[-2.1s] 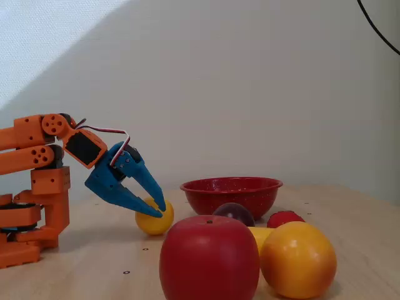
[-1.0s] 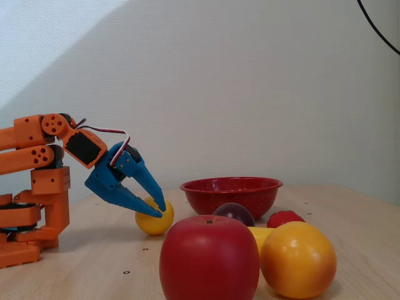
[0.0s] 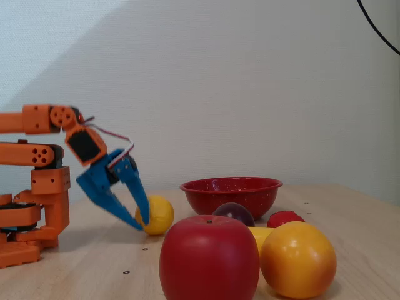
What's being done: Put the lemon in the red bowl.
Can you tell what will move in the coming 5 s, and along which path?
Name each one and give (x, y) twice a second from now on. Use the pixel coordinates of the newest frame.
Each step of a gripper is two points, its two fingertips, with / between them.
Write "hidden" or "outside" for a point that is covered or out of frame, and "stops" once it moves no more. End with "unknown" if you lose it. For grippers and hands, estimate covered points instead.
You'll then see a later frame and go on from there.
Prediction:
blue gripper: (142, 229)/(147, 224) (138, 197)/(143, 193) (134, 193)/(156, 187) (125, 197)/(182, 171) (125, 206)/(195, 173) (128, 213)/(200, 181) (132, 219)/(205, 189) (132, 226)/(206, 200) (134, 229)/(206, 205) (134, 229)/(201, 211) (133, 229)/(190, 218)

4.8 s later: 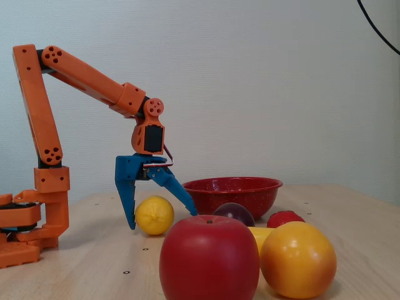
yellow lemon: (154, 216) (154, 216) (154, 216) (153, 213) (154, 193) (182, 148) (215, 138) (233, 164) (241, 183) (250, 196) (250, 197)
blue gripper: (133, 229)/(196, 216) (132, 229)/(182, 222) (133, 228)/(178, 223) (132, 225)/(177, 221) (134, 205)/(178, 204) (167, 164)/(208, 150) (208, 159)/(238, 133) (225, 182)/(255, 159) (224, 195)/(260, 178) (213, 186)/(252, 170) (218, 148)/(222, 144)

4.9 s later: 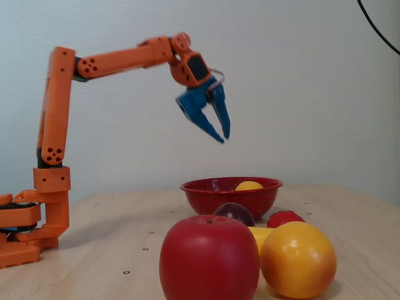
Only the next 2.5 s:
blue gripper: (223, 142)/(227, 138) (199, 171)/(203, 166) (175, 200)/(179, 195) (156, 222)/(160, 216) (161, 216)/(164, 210) (163, 213)/(167, 207)

